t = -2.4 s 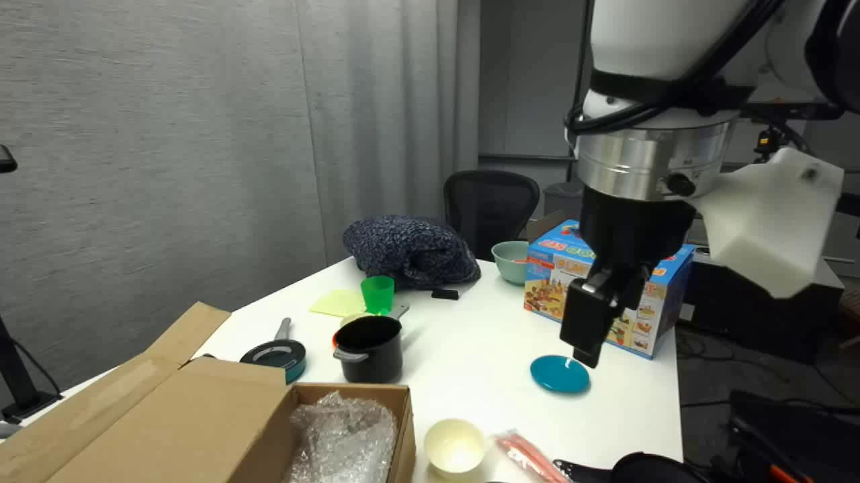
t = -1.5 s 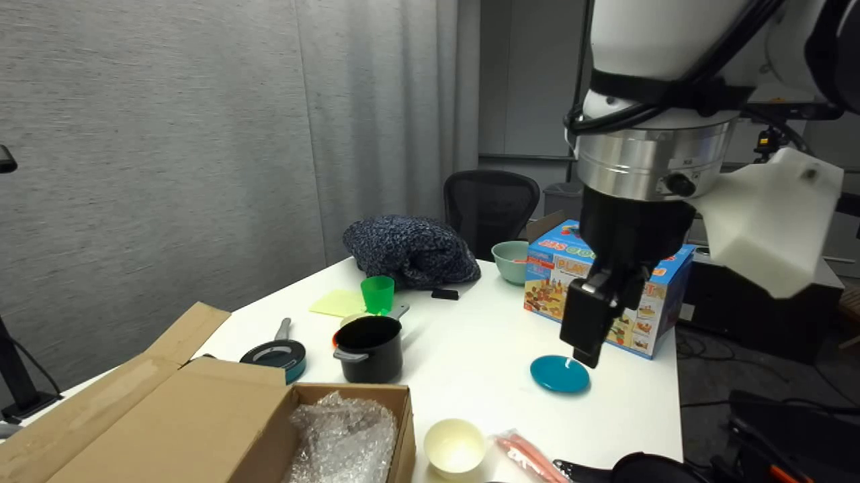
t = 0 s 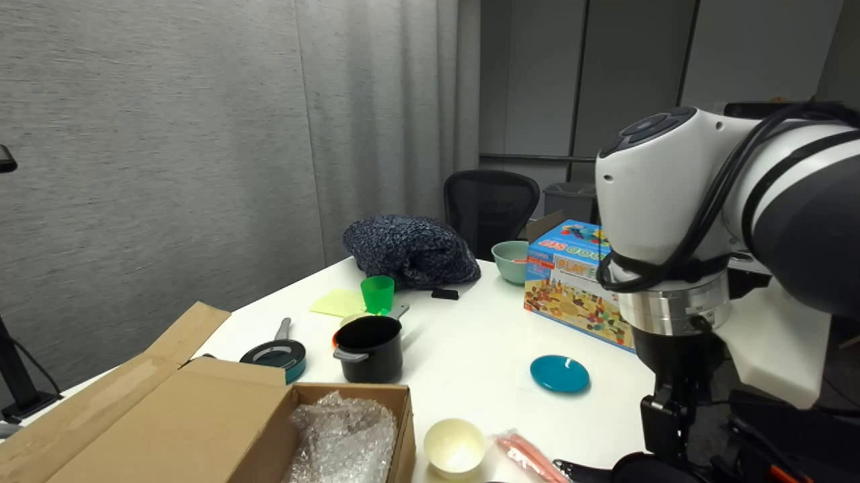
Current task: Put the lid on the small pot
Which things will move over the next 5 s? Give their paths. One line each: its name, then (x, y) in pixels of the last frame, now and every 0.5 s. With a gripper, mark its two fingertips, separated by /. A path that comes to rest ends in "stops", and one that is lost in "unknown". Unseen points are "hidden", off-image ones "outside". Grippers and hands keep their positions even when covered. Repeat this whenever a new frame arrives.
black lid with long handle: (645, 479) (645, 479) (645, 479) (645, 479) (641, 478) (627, 473) (611, 464) (599, 429) (592, 366) (566, 322) (535, 310)
bag of pink cutlery: (531, 462) (531, 462) (531, 462) (531, 462) (529, 460) (524, 456) (519, 452) stops
gripper: (699, 401)/(677, 461) (667, 412)/(640, 456) (671, 451)/outside (667, 454)/outside (662, 470)/outside (652, 470)/(643, 480) (628, 442)/(624, 446) (613, 404)/(610, 406) (611, 332)/(610, 335) (585, 282)/(582, 284) (557, 279)/(553, 280)

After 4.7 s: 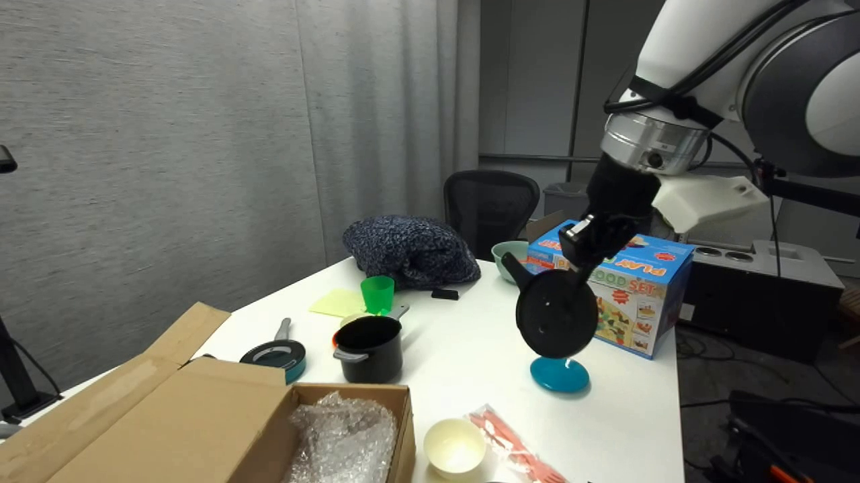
black lid with long handle: (554, 311) (526, 309) (521, 309) (521, 309) (513, 301) (483, 273) (454, 259) (425, 252) (406, 254) (396, 266) (387, 277)
gripper: (575, 280)/(572, 281) (547, 280)/(543, 280) (543, 281)/(539, 281) (543, 281)/(539, 281) (541, 276)/(537, 277) (511, 250)/(507, 251) (461, 230)/(458, 232) (438, 225)/(435, 227) (423, 239)/(420, 241) (409, 237)/(406, 239) (402, 267)/(399, 268)

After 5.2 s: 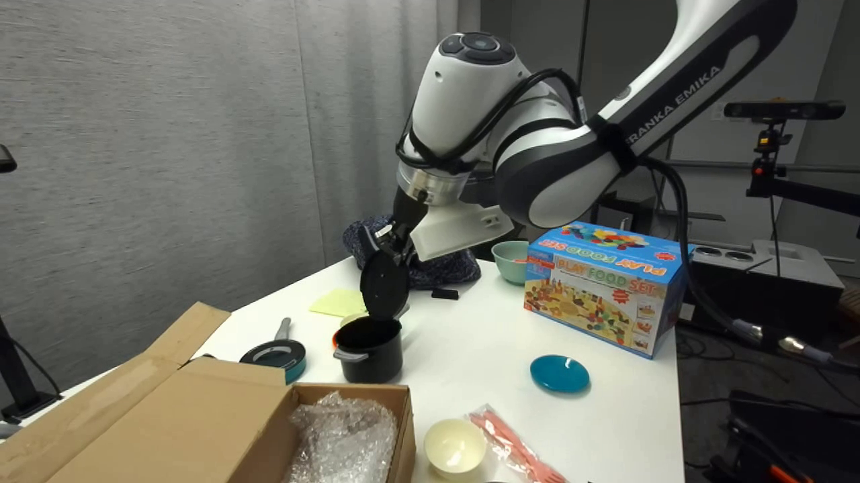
black lid with long handle: (383, 282) (388, 260) (393, 266) (393, 266) (385, 264) (378, 262) (375, 265) (377, 276) hidden hidden hidden
gripper: (401, 261)/(398, 263) (402, 233)/(398, 235) (401, 247)/(399, 249) (403, 240)/(401, 243) (385, 237)/(383, 240) (384, 238)/(382, 241) (385, 241)/(383, 245) (383, 261)/(382, 265) (368, 235)/(367, 239) (352, 261)/(352, 266) (337, 284)/(336, 288)

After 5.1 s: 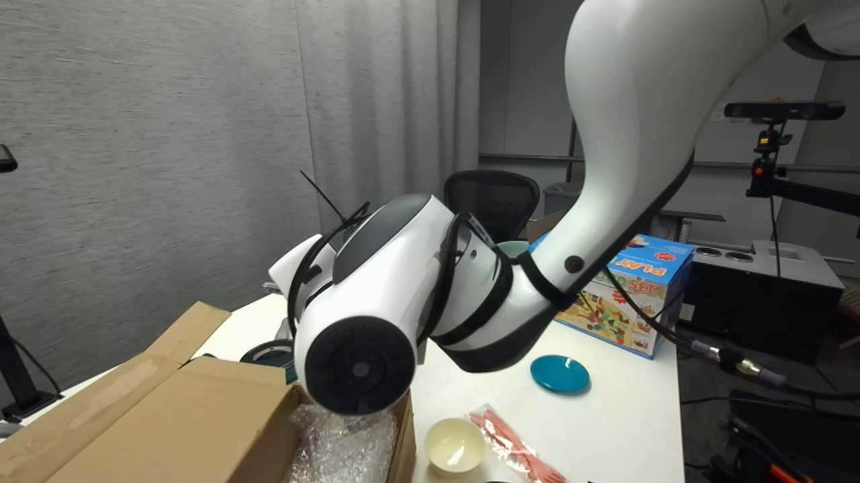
black lid with long handle: hidden (328, 303) (335, 307) (348, 311) (348, 305) (342, 293) (351, 296) (362, 303) (357, 310) (362, 300) (365, 301)
gripper: (337, 286)/(336, 291) (338, 293)/(337, 297) (343, 297)/(343, 301) (353, 292)/(353, 296) (358, 287)/(358, 292) (346, 276)/(346, 280) (368, 282)/(368, 287) (368, 293)/(368, 297) (366, 301)/(366, 305) (370, 290)/(369, 294) (372, 292)/(372, 296)

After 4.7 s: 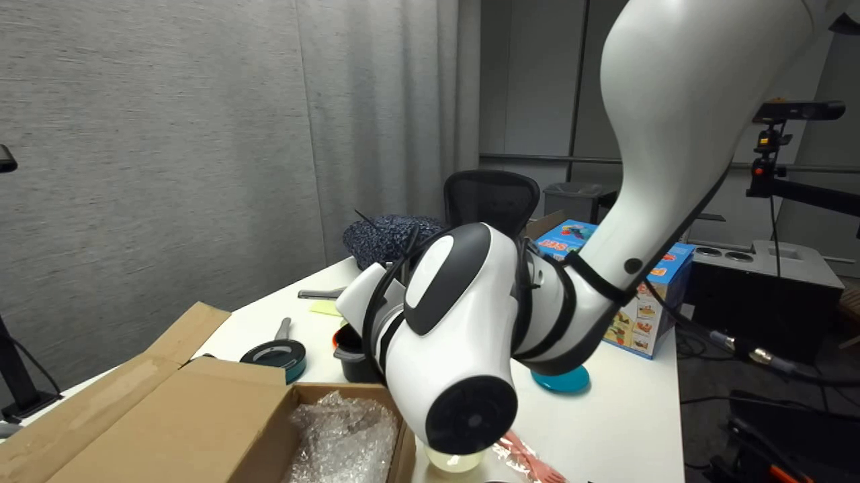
black lid with long handle: (364, 297) (365, 304) (365, 309) (361, 310) (359, 311) (360, 309) (360, 307) (356, 313) (353, 319) (348, 320) (344, 321)
gripper: (372, 289)/(372, 293) (372, 297)/(372, 301) (372, 301)/(372, 306) (368, 304)/(368, 308) (366, 303)/(366, 308) (369, 294)/(369, 298) (366, 301)/(366, 305) (364, 301)/(365, 306) (365, 288)/(365, 321) (365, 280)/(366, 332) (352, 290)/(347, 347)

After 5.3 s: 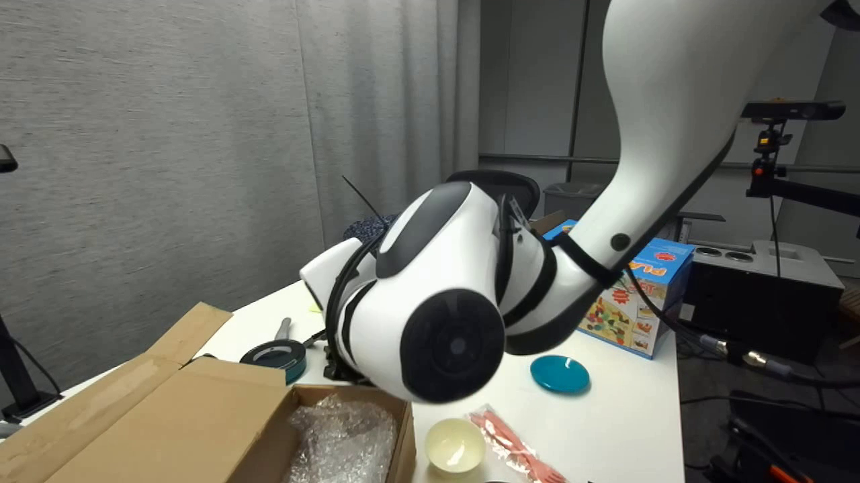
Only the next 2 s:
gripper: (340, 287)/(328, 347) (348, 282)/(329, 337) (371, 293)/(358, 340) (383, 272)/(380, 313) (396, 253)/(396, 289)

